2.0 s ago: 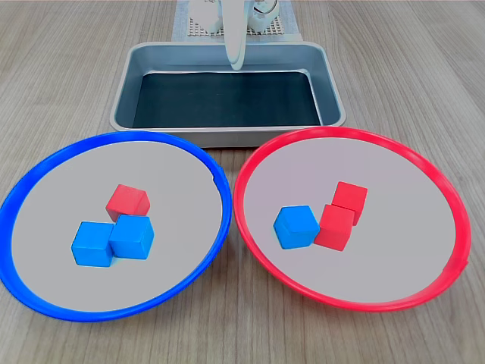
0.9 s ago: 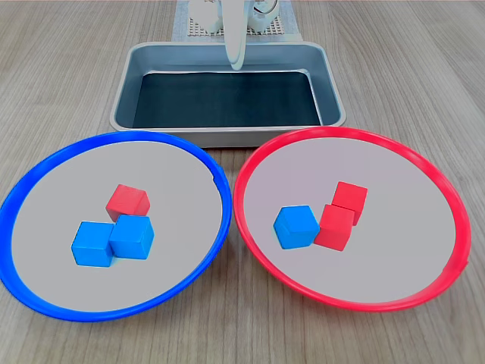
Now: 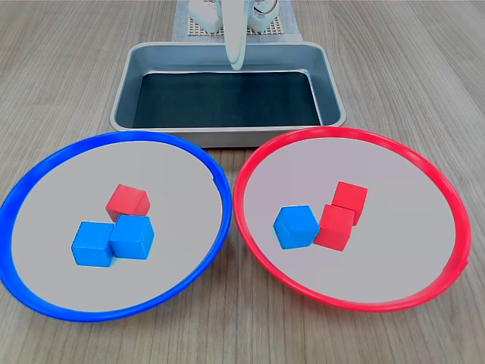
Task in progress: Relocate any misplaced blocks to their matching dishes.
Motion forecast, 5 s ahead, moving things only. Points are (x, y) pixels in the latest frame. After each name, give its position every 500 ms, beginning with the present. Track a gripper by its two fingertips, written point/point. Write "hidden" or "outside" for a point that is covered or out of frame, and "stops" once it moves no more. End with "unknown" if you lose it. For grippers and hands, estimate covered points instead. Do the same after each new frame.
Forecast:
white robot gripper: (236, 68)/(233, 62) (236, 68)/(233, 62) (238, 55)/(236, 49) (246, 67)/(245, 63) (263, 118)/(264, 117) (279, 163)/(281, 165) (293, 199)/(295, 205) (297, 221)/(306, 241) (294, 219)/(320, 264) (295, 214)/(326, 266) (291, 213)/(314, 255)

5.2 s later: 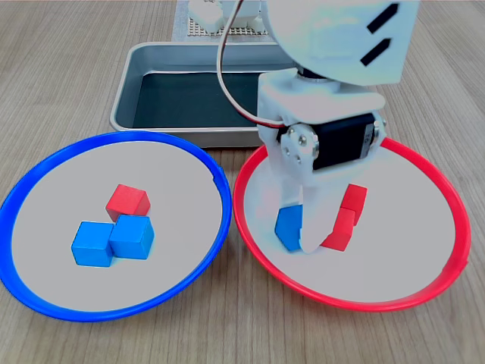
blue cube: (296, 227) (247, 200) (164, 156) (163, 198) (161, 239) (159, 240) stops
white robot gripper: (289, 212)/(308, 251) (239, 190)/(253, 228) (155, 153)/(167, 185) (160, 185)/(182, 216) (165, 216)/(197, 247) (115, 174)/(163, 199) (83, 159)/(143, 171) (84, 179)/(151, 182) (95, 194)/(162, 200) (98, 205)/(166, 214) (97, 208)/(163, 216)

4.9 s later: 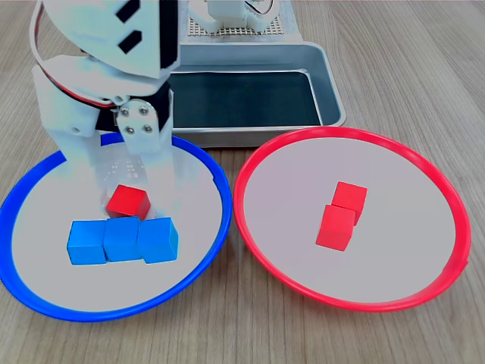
red cube: (128, 205) (121, 205) (123, 200) (151, 176) (284, 173) (314, 227) (323, 245) (327, 253) stops
white robot gripper: (97, 208)/(166, 215) (99, 208)/(151, 217) (102, 201)/(151, 211) (128, 178)/(180, 193) (261, 180)/(312, 190) (290, 229)/(343, 241) (290, 206)/(348, 217) (282, 165)/(346, 174) (272, 124)/(313, 127) (263, 84)/(280, 80) (255, 56)/(253, 48)

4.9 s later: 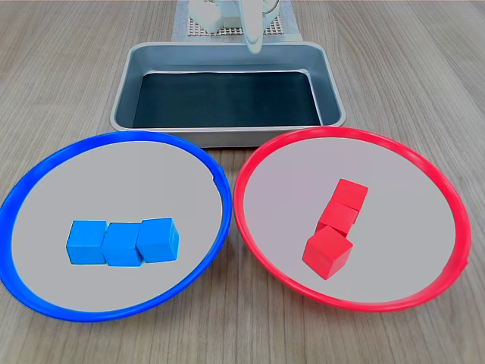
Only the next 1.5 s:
white robot gripper: (255, 52)/(253, 43) (253, 68)/(251, 62) (249, 69)/(247, 63) (249, 69)/(247, 63)

